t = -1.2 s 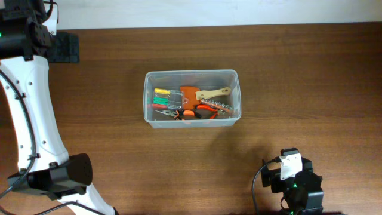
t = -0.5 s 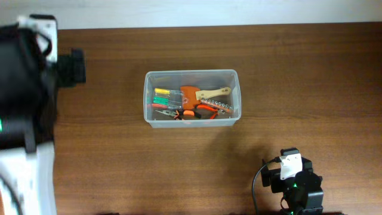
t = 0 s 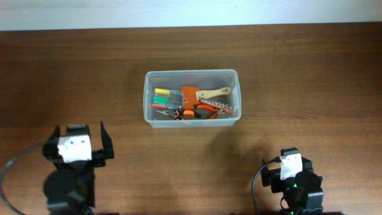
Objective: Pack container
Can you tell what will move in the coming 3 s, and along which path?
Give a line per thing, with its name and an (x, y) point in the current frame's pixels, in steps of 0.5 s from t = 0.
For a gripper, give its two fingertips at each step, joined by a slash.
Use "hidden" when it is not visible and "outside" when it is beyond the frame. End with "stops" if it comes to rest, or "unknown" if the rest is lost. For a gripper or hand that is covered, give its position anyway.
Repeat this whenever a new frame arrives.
robot's left gripper: (59, 127)/(99, 122) (87, 137)/(121, 136) stops

